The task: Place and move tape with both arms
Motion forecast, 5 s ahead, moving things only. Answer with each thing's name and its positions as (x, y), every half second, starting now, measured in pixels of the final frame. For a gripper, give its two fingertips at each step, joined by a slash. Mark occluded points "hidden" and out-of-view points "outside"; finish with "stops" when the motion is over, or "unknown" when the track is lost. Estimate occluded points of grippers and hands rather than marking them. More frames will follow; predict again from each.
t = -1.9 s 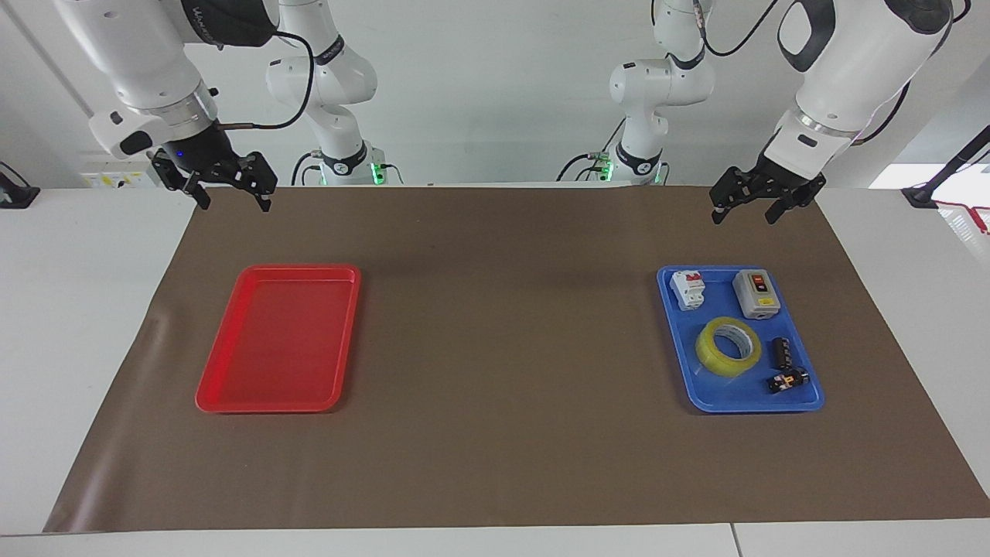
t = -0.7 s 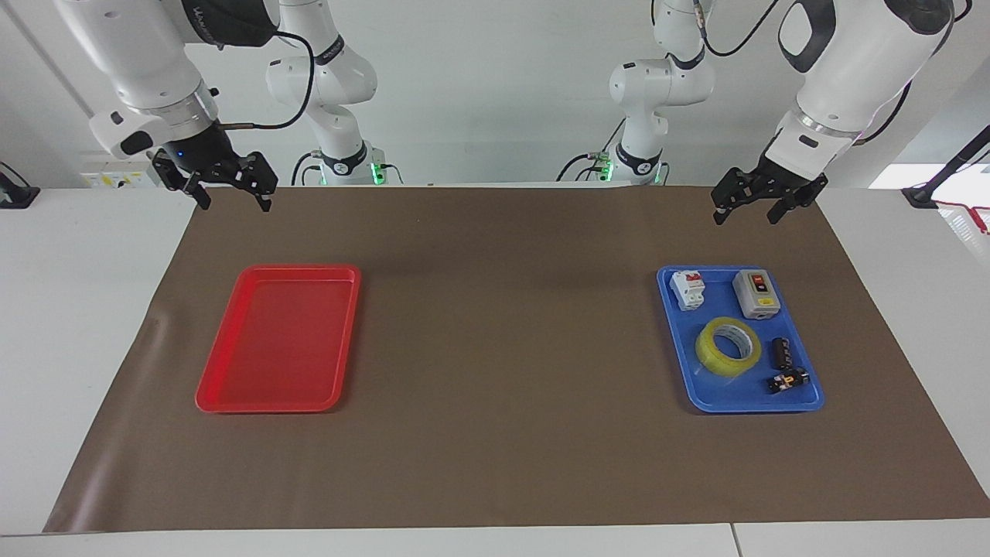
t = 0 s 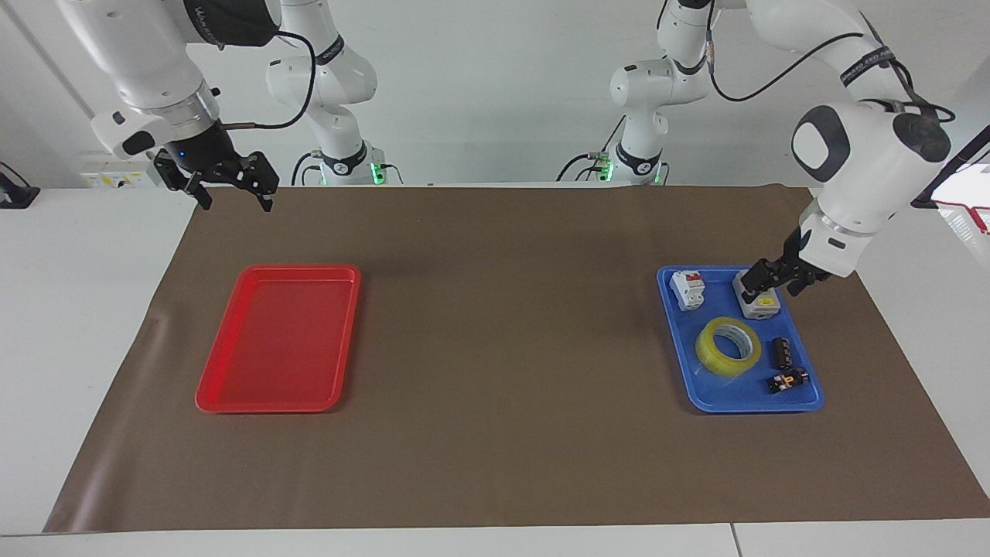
yellow tape roll: (729, 347) (729, 347) (728, 346) (712, 336) (635, 329) (518, 335) (498, 340) stops
robot's left gripper: (751, 296)/(793, 289) (757, 338)/(792, 330) (741, 343)/(766, 338) (746, 339)/(754, 338) (657, 327)/(666, 324) (517, 326)/(526, 322) (513, 333)/(523, 330) (549, 335)/(583, 319) (719, 248)/(766, 238) (722, 196)/(772, 191) (716, 196)/(765, 193)
robot's right gripper: (209, 204)/(266, 207) (209, 204)/(266, 207) (209, 204)/(266, 207) (209, 204)/(266, 207) (209, 204)/(266, 207) (209, 204)/(266, 207) (209, 204)/(266, 207) (209, 205)/(266, 207) (227, 215)/(283, 214) (346, 296)/(398, 287) (434, 326)/(478, 316)

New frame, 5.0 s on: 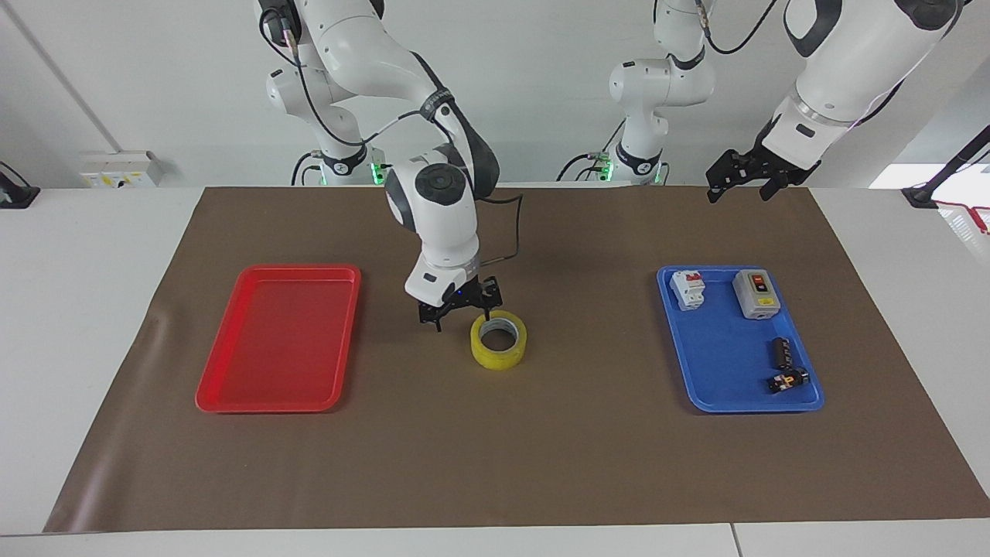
yellow tape roll: (498, 340) (498, 340) (494, 340) (434, 339) (350, 336) (285, 328) stops
robot's right gripper: (439, 328)/(483, 319) (454, 347)/(497, 337) (461, 354)/(484, 347) (448, 355)/(458, 352) (294, 341)/(306, 338) (255, 342)/(266, 339) (259, 340)/(270, 337) (261, 341)/(272, 338) (250, 341)/(267, 336) (213, 315)/(263, 308) (201, 230)/(256, 235)

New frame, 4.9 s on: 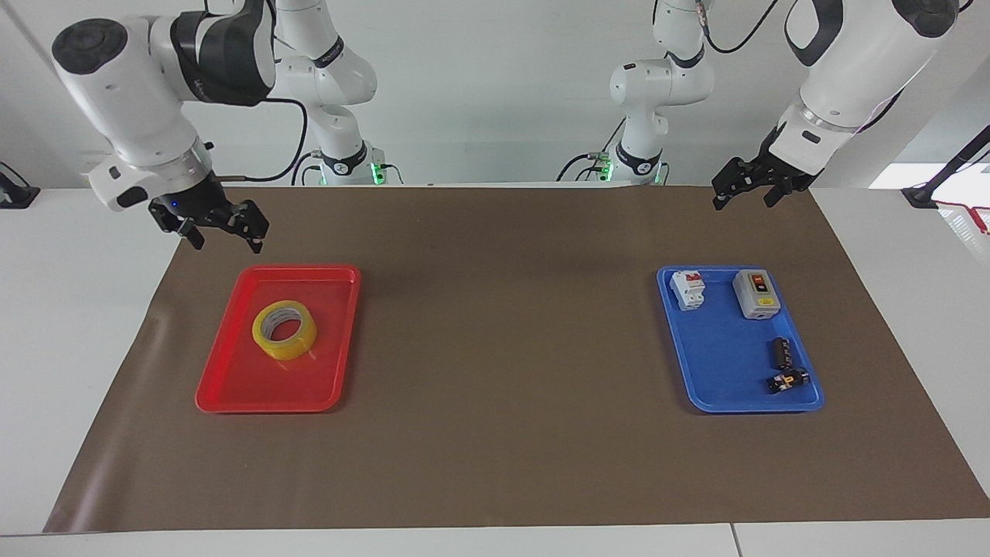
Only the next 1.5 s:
robot's right gripper: (200, 245)/(255, 249) (184, 181)/(242, 188) (193, 192)/(249, 197) (201, 193)/(259, 196)

